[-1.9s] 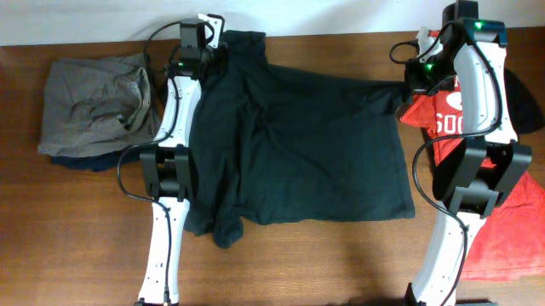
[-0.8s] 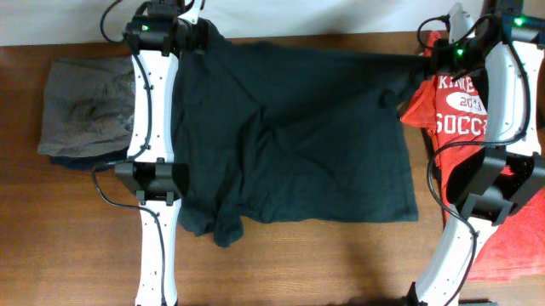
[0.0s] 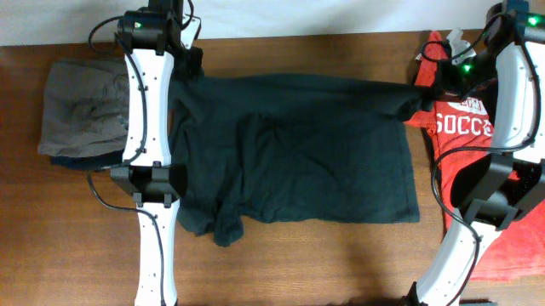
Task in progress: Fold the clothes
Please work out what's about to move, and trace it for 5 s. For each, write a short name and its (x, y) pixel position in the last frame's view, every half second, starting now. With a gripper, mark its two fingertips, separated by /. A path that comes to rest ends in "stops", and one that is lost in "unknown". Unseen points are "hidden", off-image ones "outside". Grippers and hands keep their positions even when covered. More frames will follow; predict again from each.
dark green T-shirt with white lettering: (290, 150) (290, 159) (290, 167) stops
robot's left gripper: (181, 70)/(183, 70) (183, 82)/(185, 82) (194, 110)/(196, 111) (180, 118)/(209, 127) (159, 60)/(204, 73) (127, 40)/(184, 51) (136, 107)/(190, 108) (173, 185)/(213, 181) (183, 229)/(219, 220) (185, 236)/(207, 230) (191, 218)/(208, 212)
robot's right gripper: (426, 98)/(427, 98) (428, 107)/(428, 107) (423, 122)/(423, 122) (414, 121)/(430, 125) (430, 91)/(448, 94) (467, 85)/(494, 87) (438, 184)/(467, 190) (408, 214)/(431, 221) (410, 199)/(432, 209) (413, 190)/(432, 200) (416, 189)/(436, 198)

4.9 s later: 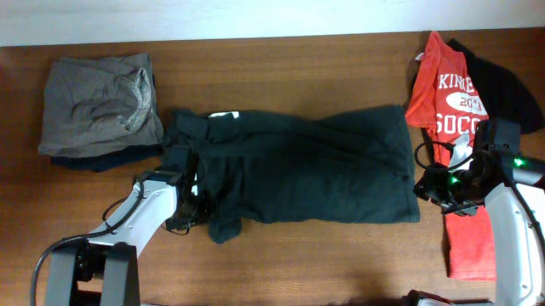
dark green T-shirt with white lettering: (290, 167) (290, 167) (292, 166) (292, 166) (291, 166) (291, 170) (291, 175) (288, 175) (284, 175) (281, 174) (279, 173)
robot's left gripper: (193, 221)/(205, 217) (198, 217)/(198, 217) (190, 196)/(190, 196) (186, 195)/(186, 195) (179, 196)/(179, 196) (176, 201)/(176, 201) (164, 194)/(164, 194) (157, 189)/(157, 189) (160, 154)/(160, 154) (169, 144)/(169, 144) (147, 145)/(185, 132)
robot's right gripper: (416, 189)/(435, 198) (415, 193)/(435, 202) (405, 213)/(424, 223) (401, 213)/(417, 221) (401, 220)/(417, 228) (407, 231)/(407, 232) (420, 215)/(421, 215) (431, 202)/(431, 202) (429, 171)/(429, 171) (418, 168)/(419, 169) (401, 171)/(427, 183)

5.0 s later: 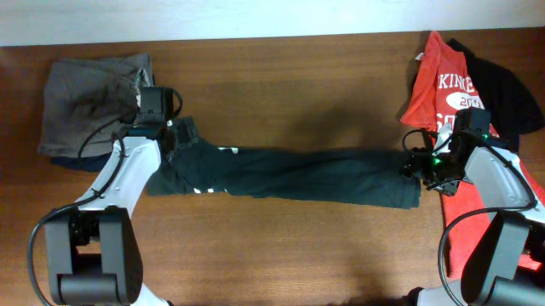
dark green T-shirt with white lettering: (279, 173) (288, 172) (297, 170) (298, 168) (274, 171) (251, 172) (251, 172) (251, 172) (251, 172) (245, 171) (244, 171)
robot's left gripper: (147, 145)/(185, 132) (120, 135)/(160, 120) (89, 100)/(136, 84) (91, 103)/(138, 87) (92, 103)/(138, 87) (97, 104)/(143, 89) (98, 96)/(143, 81) (97, 92)/(142, 77) stops
robot's right gripper: (401, 171)/(427, 183) (398, 184)/(417, 192) (415, 185)/(415, 185) (410, 149)/(410, 149) (321, 157)/(321, 157) (276, 166)/(276, 166) (257, 191)/(272, 182) (277, 153)/(297, 145) (305, 150)/(305, 150) (265, 159)/(266, 159) (245, 195)/(271, 179)

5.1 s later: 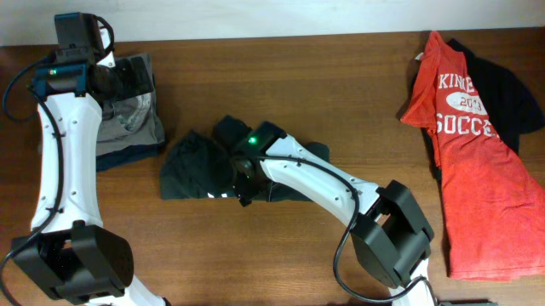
dark green T-shirt with white lettering: (244, 171) (247, 172) (250, 172) (250, 172) (250, 172) (251, 172) (252, 169) (249, 158) (269, 159) (278, 163) (288, 166)
robot's left gripper: (94, 92)/(140, 78) (128, 114)/(169, 106) (160, 130)/(160, 130) (169, 174)/(187, 169) (163, 164)/(189, 160) (163, 157)/(192, 157) (195, 151)/(195, 151) (176, 126)/(177, 126) (251, 122)/(251, 123) (261, 127)/(262, 127) (305, 146)/(330, 174)
robot's right gripper: (245, 194)/(273, 177) (289, 163)/(298, 160) (314, 178)/(314, 178) (313, 178)/(313, 178) (313, 179)/(314, 179) (313, 180)/(314, 180) (313, 181)/(314, 181) (307, 182)/(307, 182) (303, 180)/(303, 180) (374, 108)/(381, 110) (386, 110)/(393, 113)

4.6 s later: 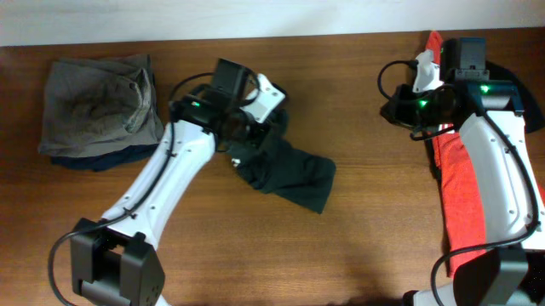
dark green T-shirt with white lettering: (279, 163) (290, 167) (300, 170) (302, 171) (302, 171) (302, 171) (306, 178) (315, 187) (322, 187) (328, 193) (337, 202)
robot's left gripper: (273, 129)/(273, 129) (309, 150)/(334, 178) (226, 49)/(268, 67) (162, 50)/(208, 58) (164, 54)/(209, 61) (164, 55)/(208, 62) (163, 53)/(207, 61) (155, 53)/(201, 60) stops
robot's right gripper: (382, 111)/(388, 114) (392, 110)/(399, 113) (353, 124)/(365, 124) (280, 153)/(298, 140) (271, 152)/(288, 137) (285, 154)/(286, 153) (318, 196)/(319, 196) (344, 210)/(344, 210) (345, 173)/(360, 175) (318, 175)/(322, 175) (359, 214)/(362, 214)

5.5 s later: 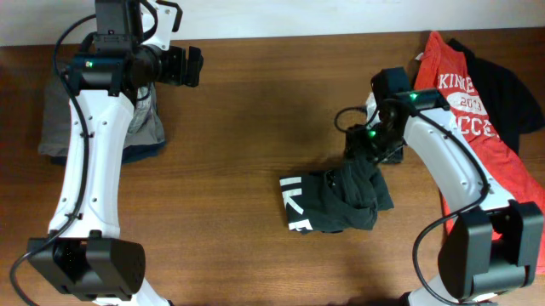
dark green T-shirt with white lettering: (337, 200) (336, 201) (342, 186) (344, 179) (344, 179) (344, 179) (342, 178) (313, 168) (267, 153) (265, 150) (267, 143)
robot's left gripper: (154, 51)/(200, 59) (154, 51)/(200, 59) (154, 51)/(200, 59) (158, 51)/(204, 60) (284, 92)/(321, 113) (365, 153)/(401, 177) (380, 168)/(412, 195) (345, 165)/(377, 184) (284, 142)/(315, 153) (276, 109)/(309, 126) (278, 130)/(307, 146)
robot's right gripper: (345, 154)/(372, 158) (344, 167)/(347, 167) (365, 138)/(365, 138) (376, 137)/(408, 145) (430, 129)/(462, 148) (439, 128)/(472, 149) stops

